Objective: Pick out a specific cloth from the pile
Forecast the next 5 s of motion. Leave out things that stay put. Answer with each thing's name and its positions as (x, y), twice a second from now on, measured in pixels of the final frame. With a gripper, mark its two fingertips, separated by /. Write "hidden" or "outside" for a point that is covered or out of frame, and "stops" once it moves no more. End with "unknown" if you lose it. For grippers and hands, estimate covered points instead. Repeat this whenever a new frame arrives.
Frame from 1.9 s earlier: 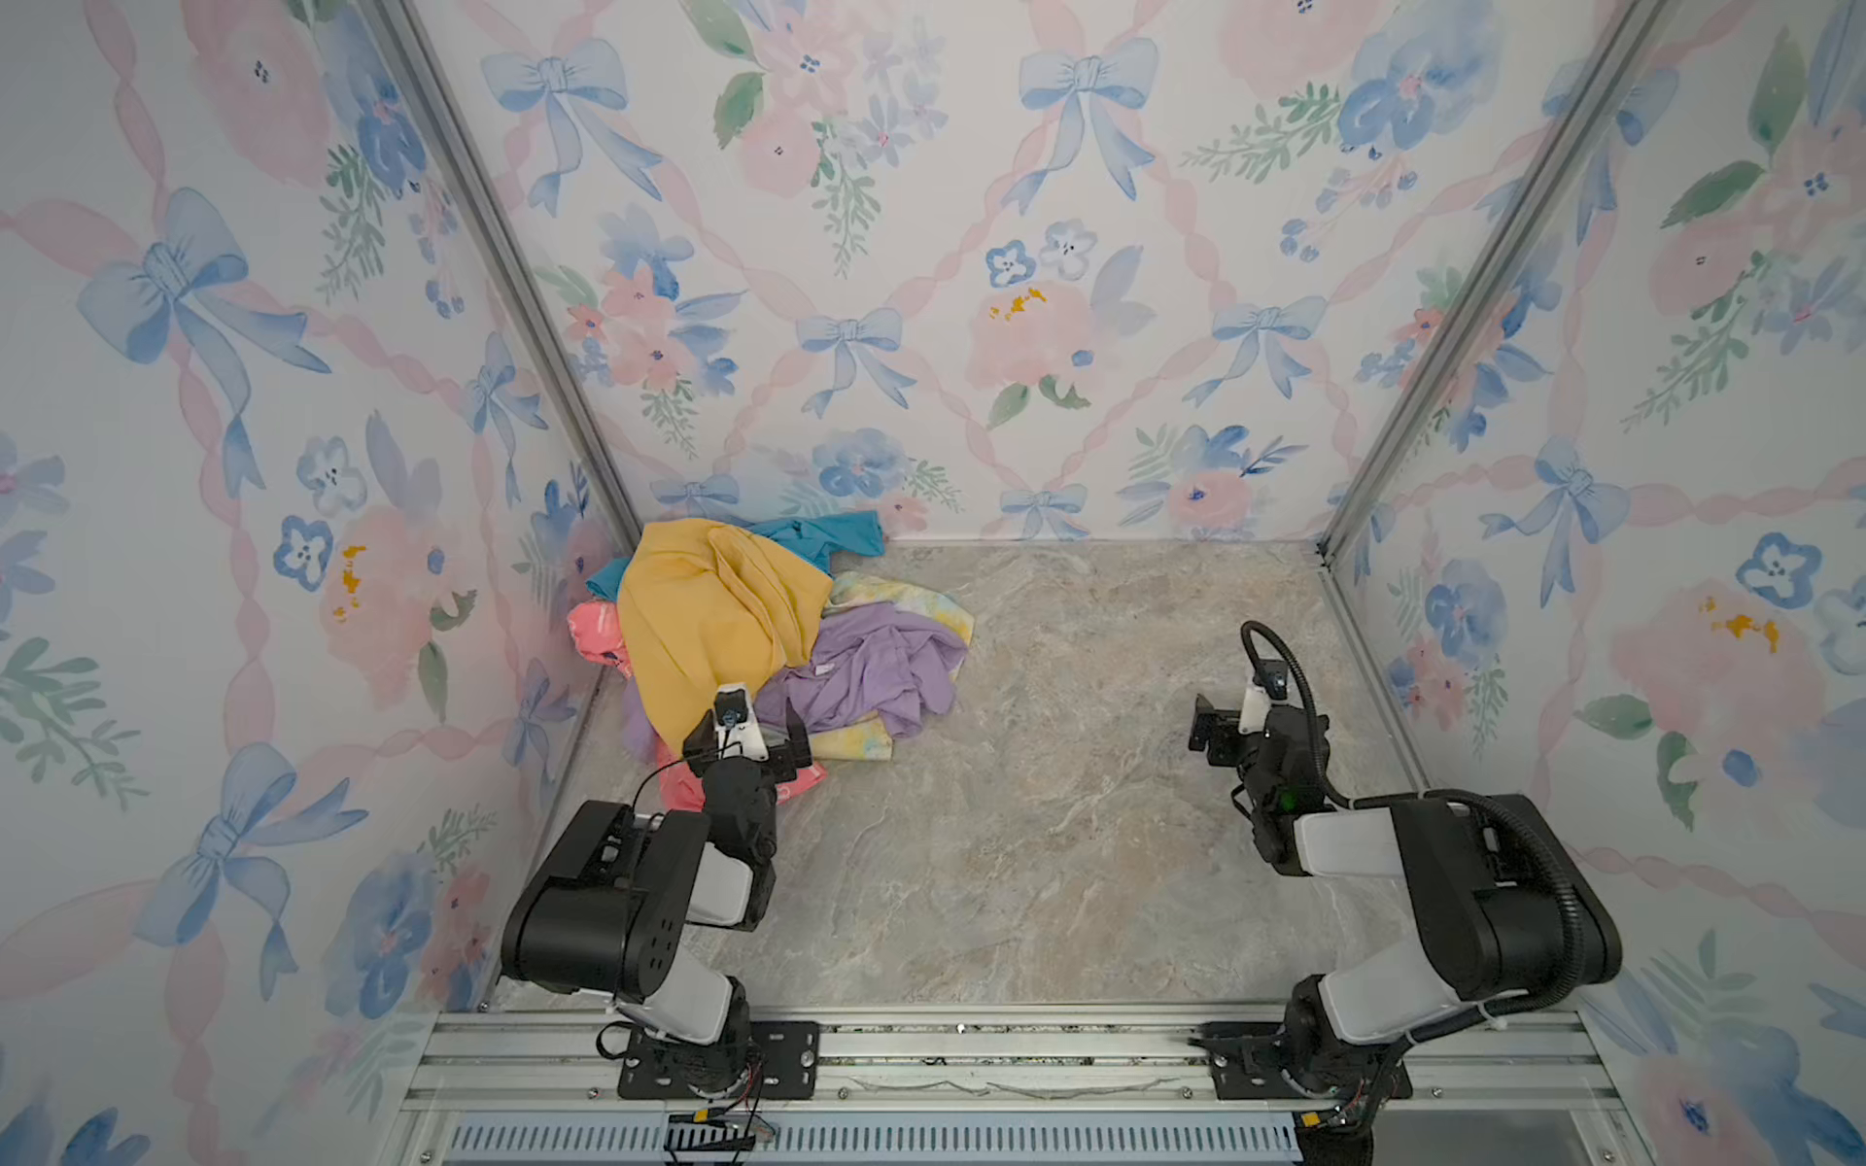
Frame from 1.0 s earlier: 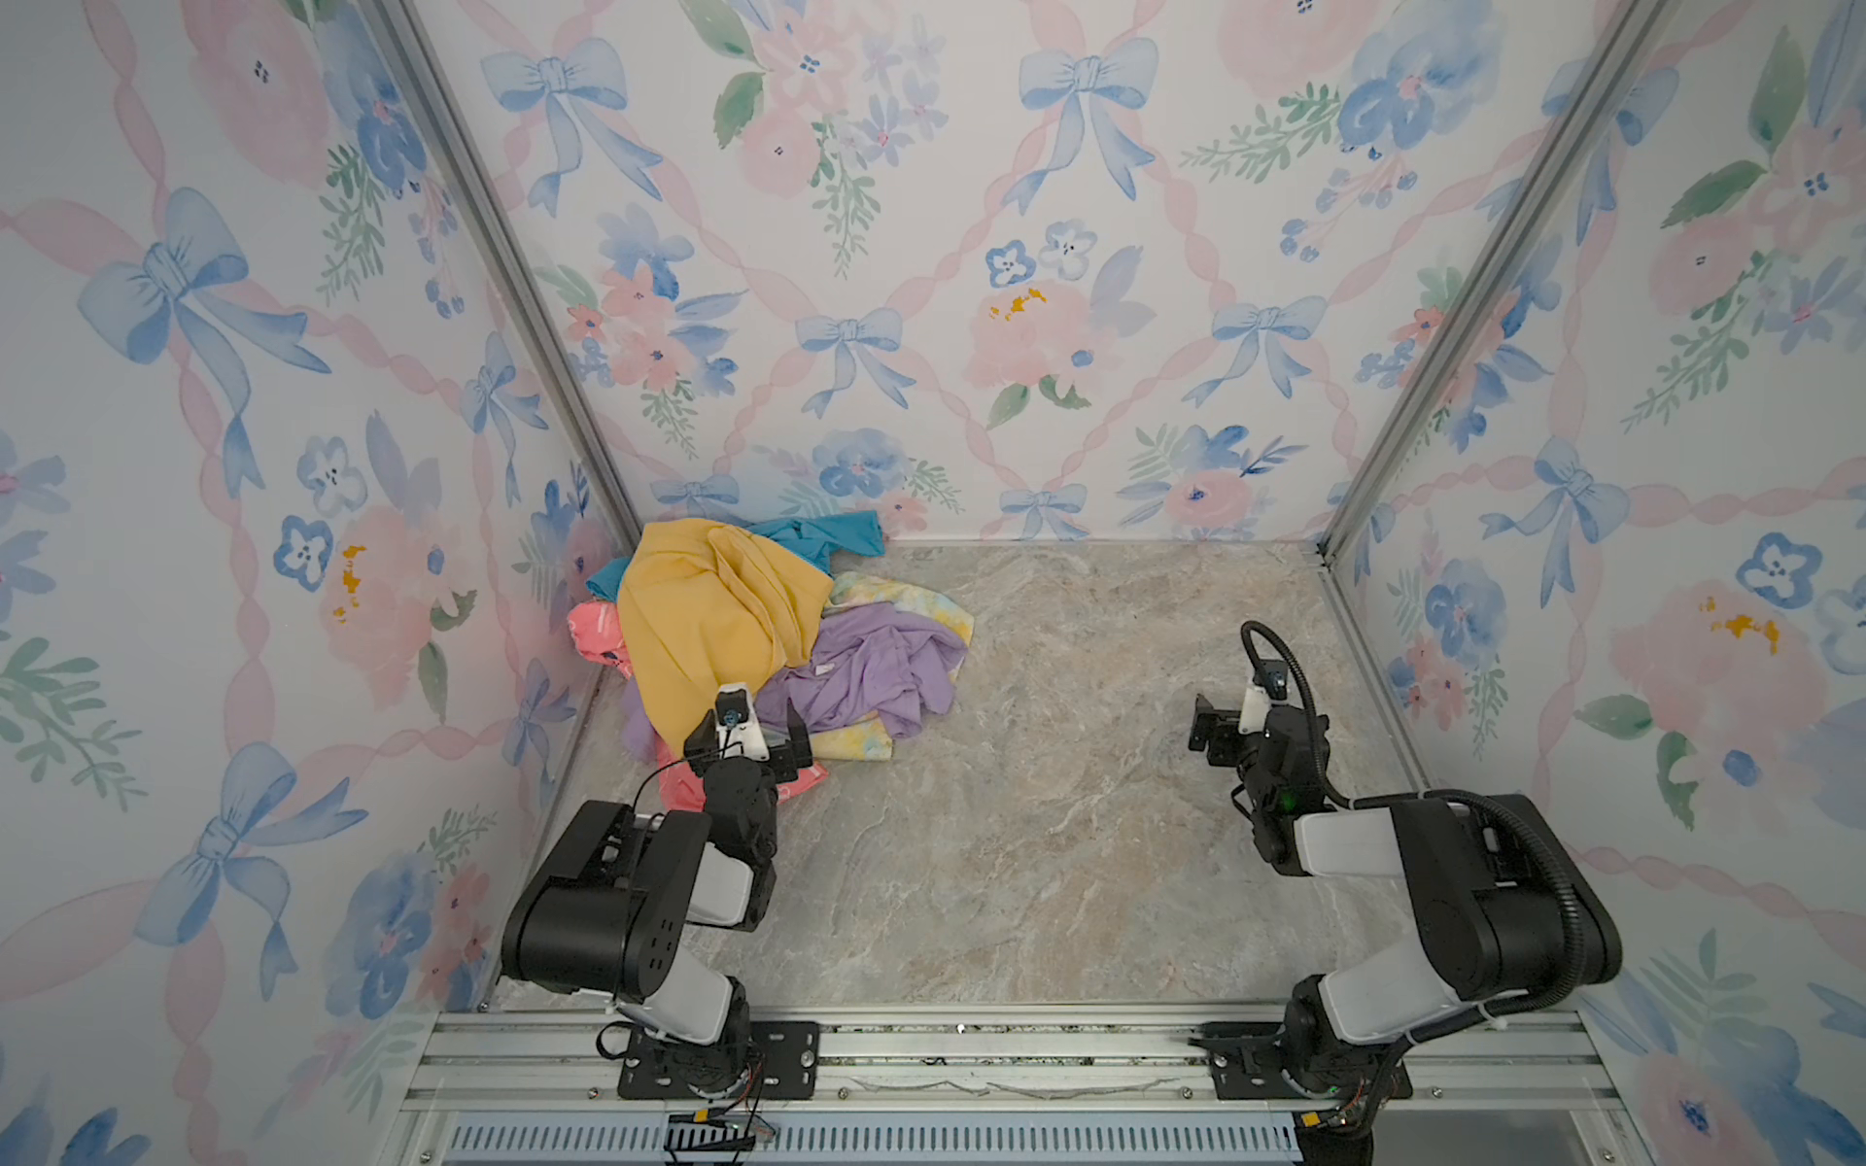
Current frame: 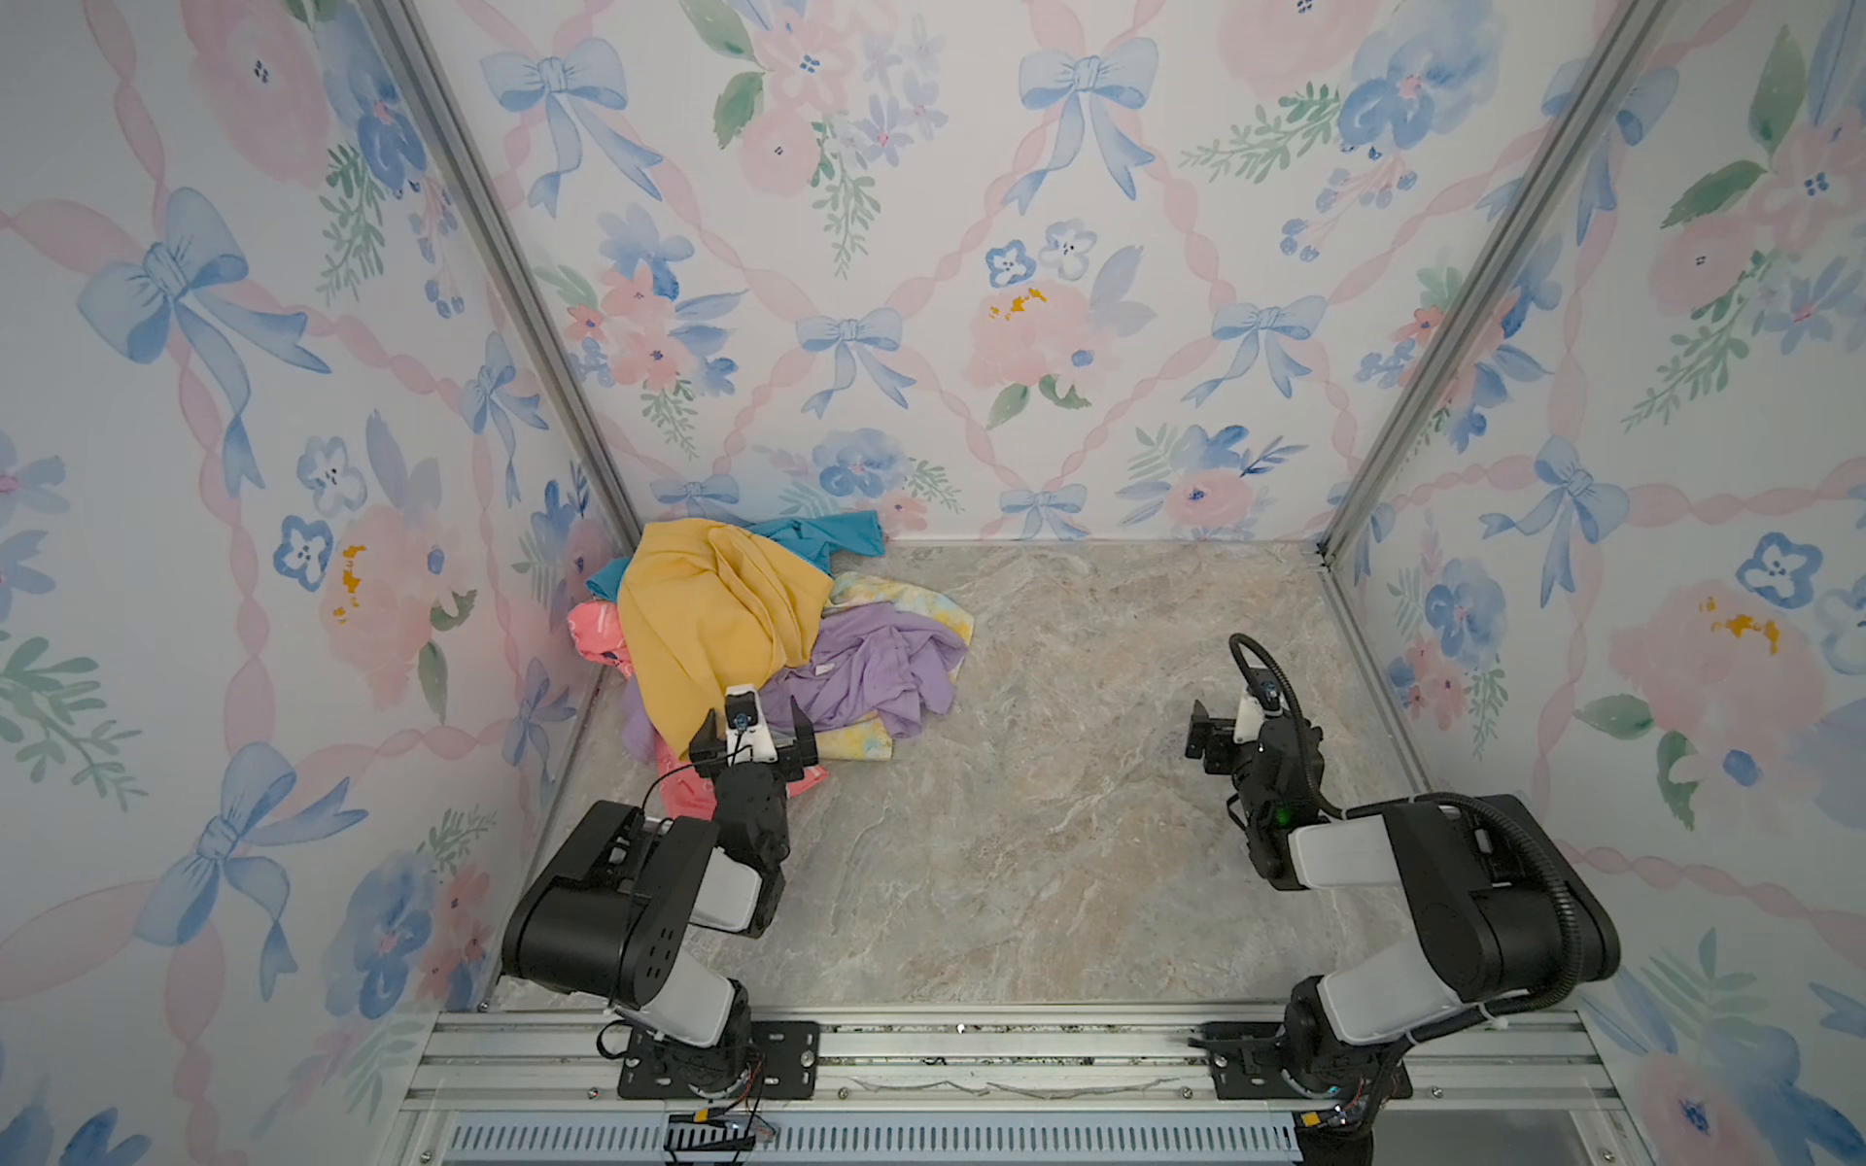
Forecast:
robot's left gripper: (717, 706)/(790, 695) (733, 659)/(808, 646) (751, 637)/(827, 627) (763, 632)/(839, 625) (766, 626)/(841, 615) (773, 640)/(837, 621) (725, 688)/(783, 661) (725, 787)/(767, 754) (700, 832)/(741, 786) (694, 844)/(729, 794) (706, 790)/(706, 790)
robot's right gripper: (1196, 705)/(1268, 708) (1201, 710)/(1275, 713) (1205, 713)/(1281, 719) (1199, 668)/(1282, 674) (1148, 605)/(1238, 609) (1046, 640)/(1126, 638) (947, 718)/(1019, 699) (928, 725)/(995, 704) (933, 722)/(997, 703) stops

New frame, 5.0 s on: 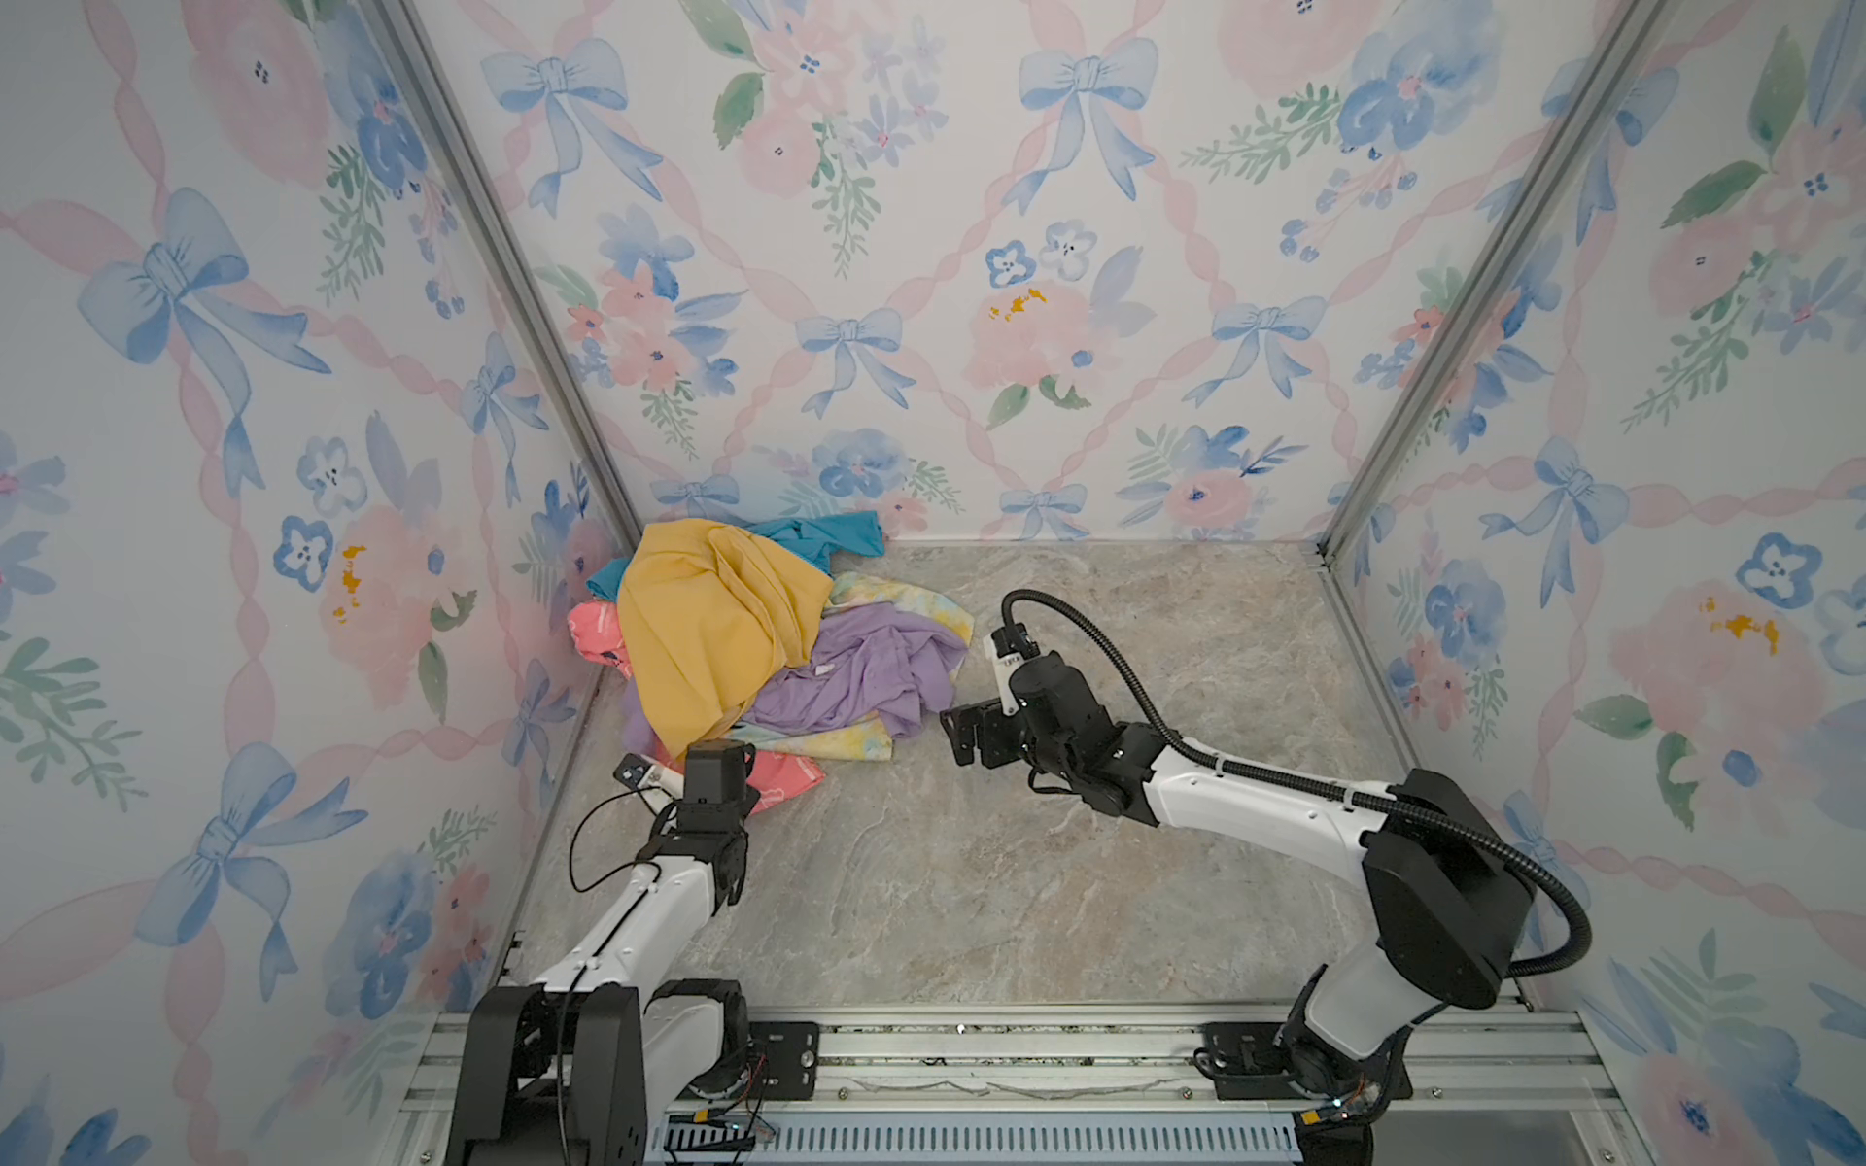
pink patterned cloth: (676, 714) (679, 688) (724, 672) (731, 683) (735, 688) (737, 693) (735, 689) (735, 685) (739, 663) (741, 618) (749, 557)
mustard yellow cloth: (714, 621) (726, 600) (778, 616) (794, 625) (802, 630) (802, 630) (802, 630) (804, 630) (818, 636) (833, 638) (845, 630)
purple cloth: (840, 676) (851, 670) (881, 671) (887, 673) (891, 673) (902, 671) (906, 670) stops
teal cloth: (752, 554) (752, 554) (765, 557) (772, 561) (776, 563) (776, 563) (776, 563) (776, 563) hidden hidden (799, 571)
pastel multicoloured cloth: (869, 668) (872, 665) (893, 668) (896, 672) (898, 673) (898, 673) (898, 673) (900, 673) (912, 673) (920, 673) (932, 671)
robot's left gripper: (706, 790)/(706, 790) (690, 675)/(690, 675) (675, 545)/(675, 544) (676, 497)/(677, 497) (685, 506)/(685, 506) (696, 508)/(696, 508) (690, 504)/(690, 504) (643, 540)/(677, 518) (610, 577)/(680, 529) (635, 570)/(711, 537) (650, 604)/(724, 573)
robot's right gripper: (944, 715)/(1008, 697) (958, 704)/(1025, 686) (960, 650)/(1027, 630) (829, 631)/(884, 588) (760, 646)/(809, 596) (713, 660)/(760, 604) (700, 616)/(724, 597) (710, 584)/(712, 582) (727, 542)/(730, 541) (737, 500)/(740, 499) (781, 427)/(784, 426)

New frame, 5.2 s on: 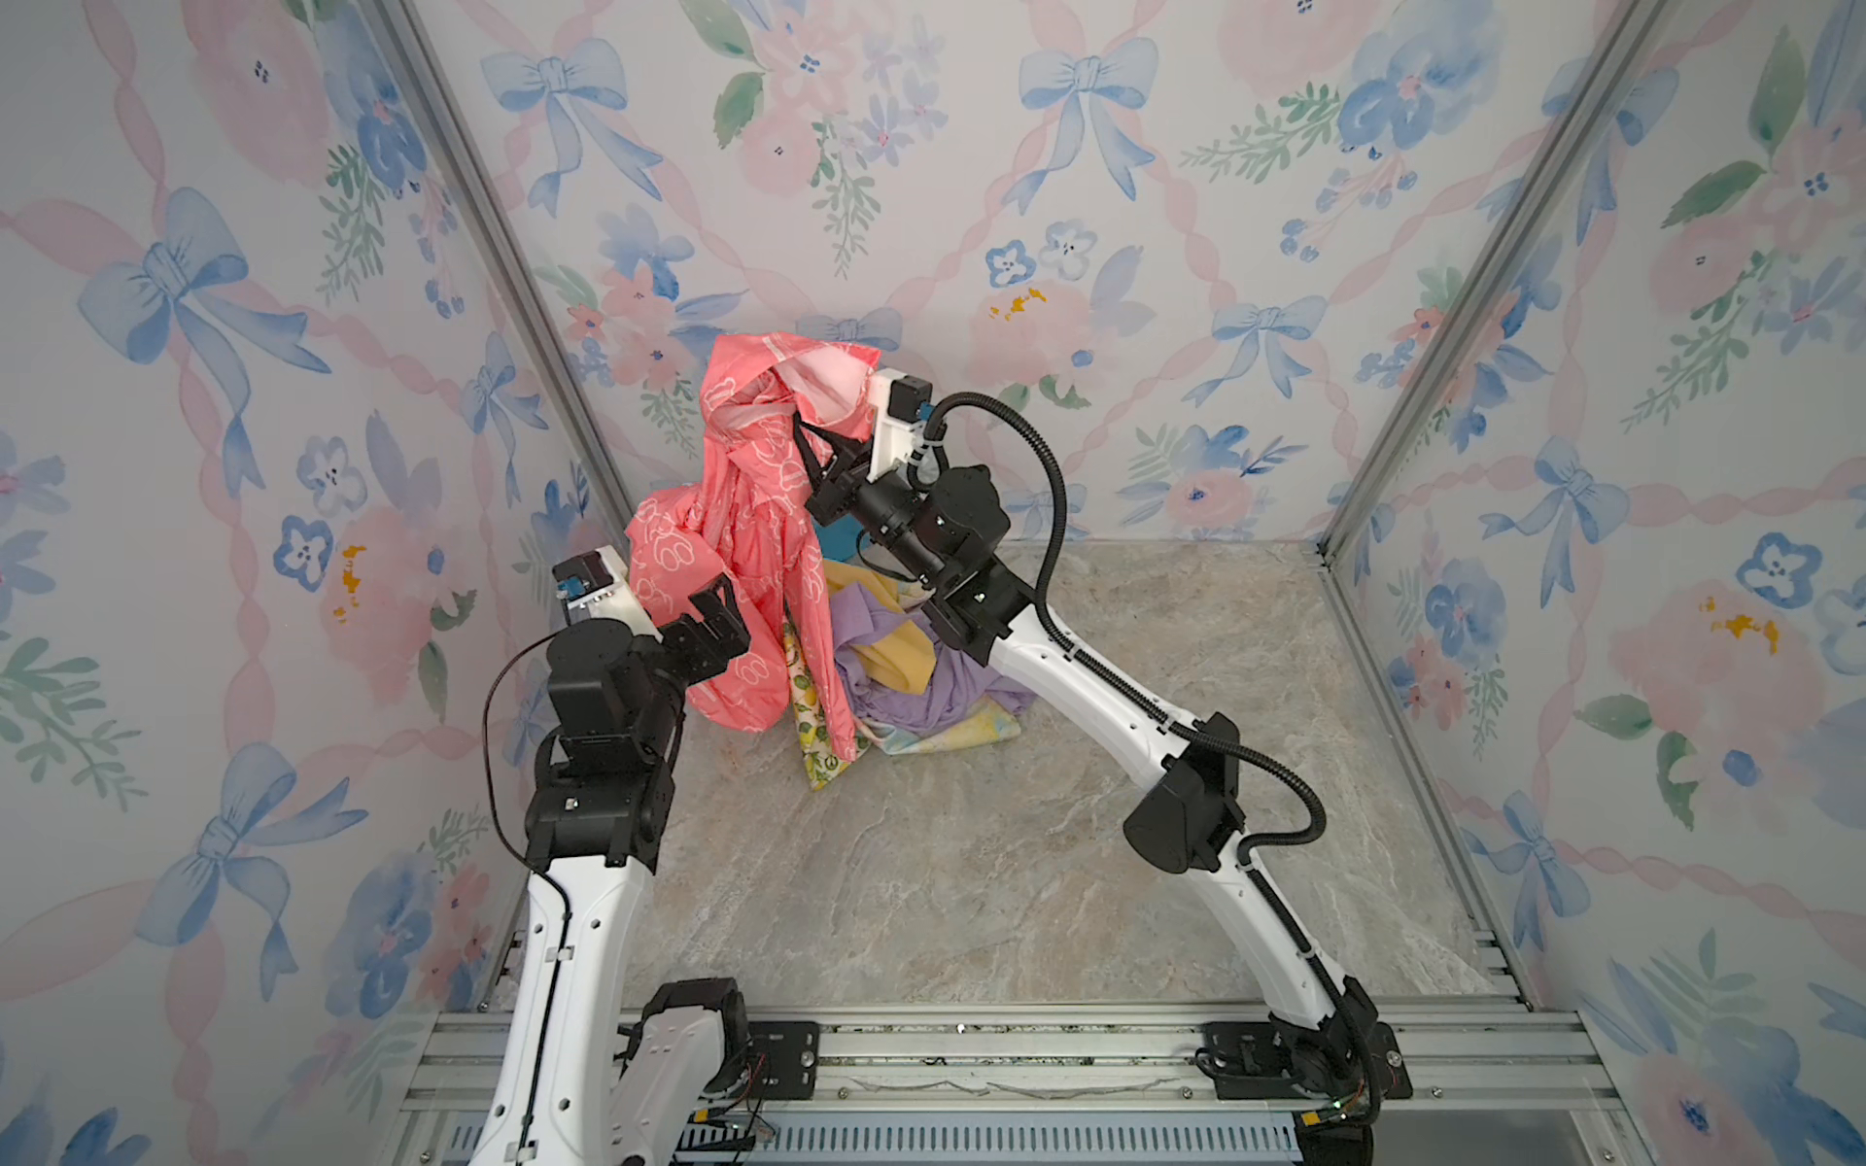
pink patterned cloth: (752, 536) (875, 438) (1194, 382) (1308, 482) (1228, 618) (1219, 679) (1226, 711) (1233, 730) (1235, 721) stops
mustard yellow cloth: (848, 627) (802, 651) stops
teal cloth: (799, 571) (774, 615) stops
yellow-green floral cloth: (808, 714) (775, 750) (762, 744) stops
robot's left gripper: (651, 608)/(724, 577) (665, 624)/(735, 594) (729, 617)/(797, 598) (768, 597)/(837, 584) (774, 604)/(842, 594) (764, 603)/(831, 592) (763, 604)/(829, 592) (762, 609)/(828, 596) (761, 618)/(828, 605) (732, 641)/(804, 622) (728, 666)/(805, 651)
robot's right gripper: (793, 408)/(796, 407) (946, 255)/(948, 255) (1256, 180)/(1259, 181) (1385, 302)/(1388, 303) (1288, 479)/(1291, 480) (1257, 568)/(1260, 568) (1231, 623)/(1234, 623) (1204, 654)/(1207, 654) (1208, 634)/(1218, 633) (1187, 573)/(1255, 576) (1233, 557)/(1313, 566)

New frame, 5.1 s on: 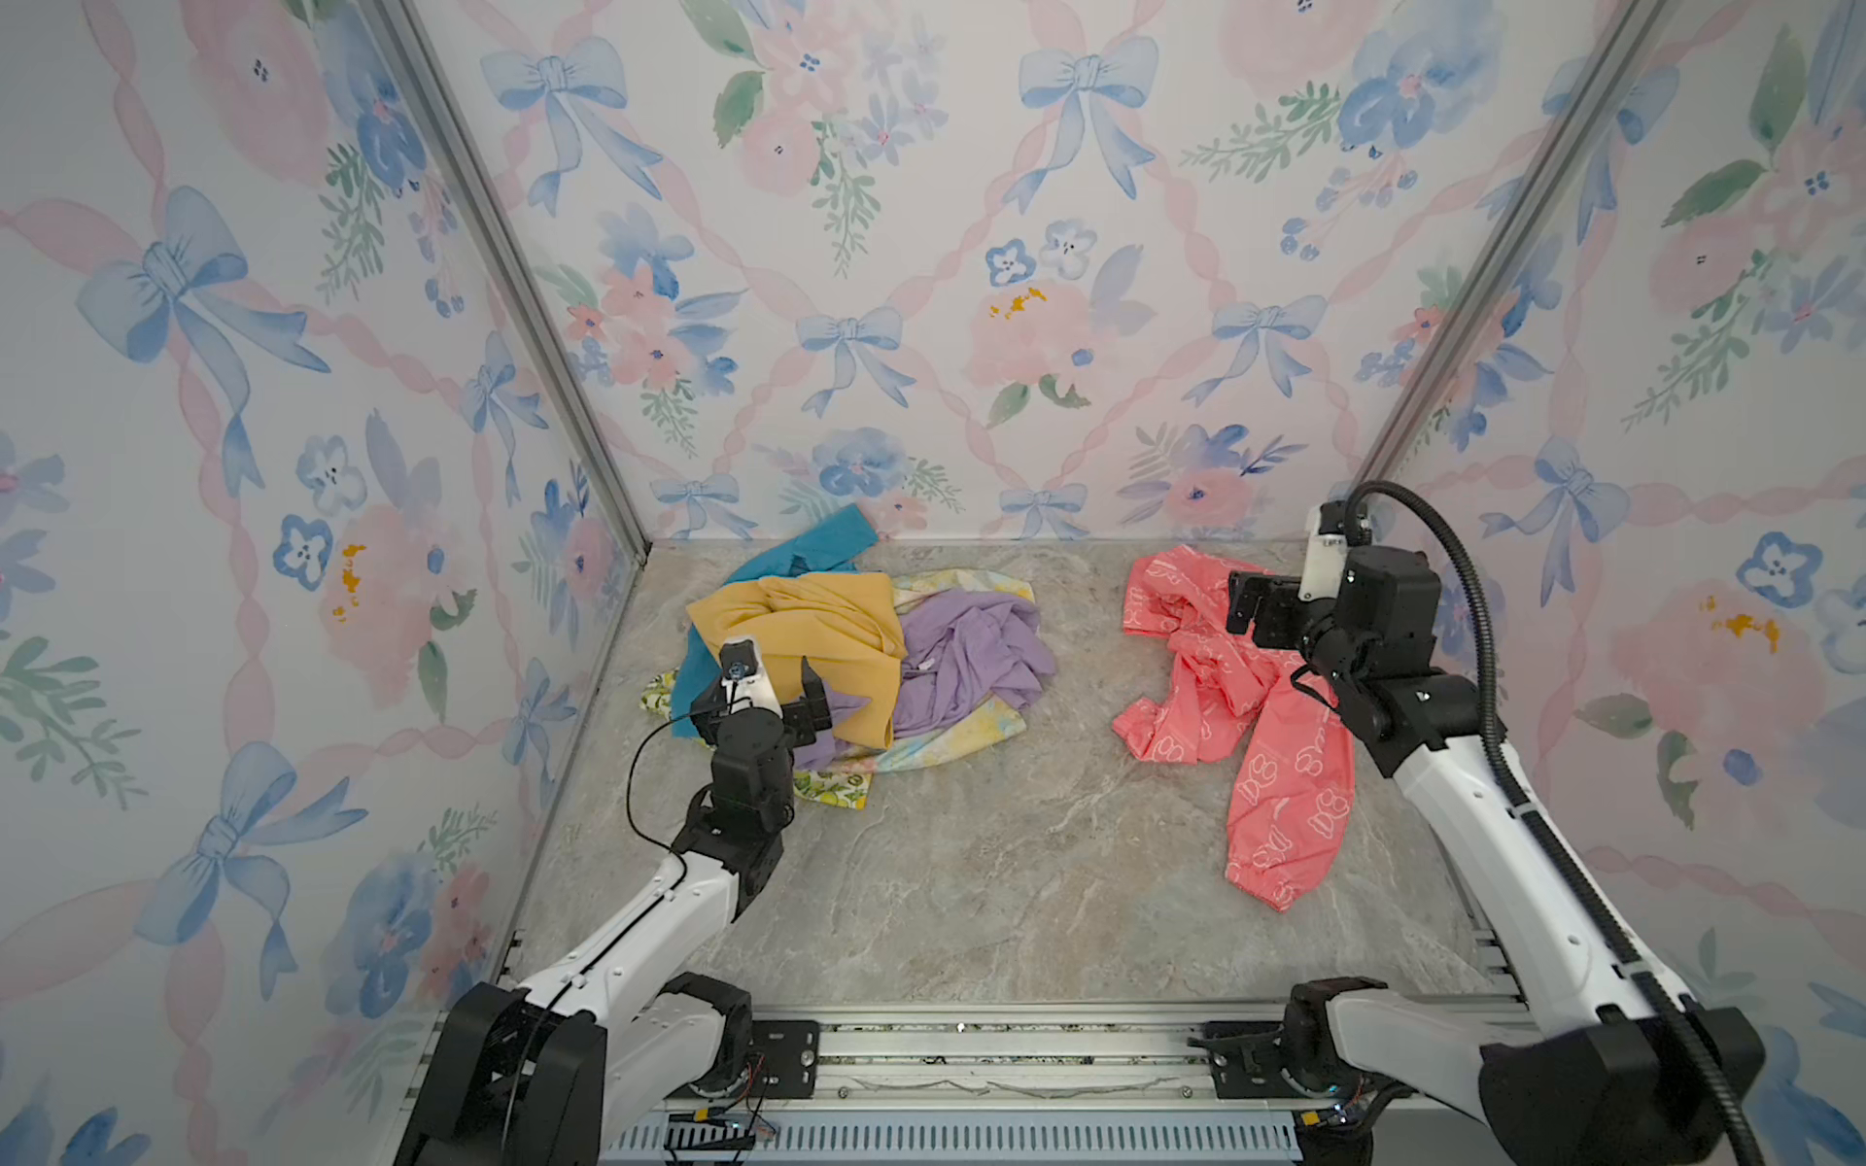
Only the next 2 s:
robot's left gripper: (725, 671)/(801, 656) (727, 687)/(805, 671) (693, 718)/(766, 693) stops
robot's right gripper: (1230, 577)/(1313, 583) (1225, 680)/(1309, 683) (1228, 722)/(1308, 731) (1219, 712)/(1295, 722) (1213, 687)/(1286, 695)

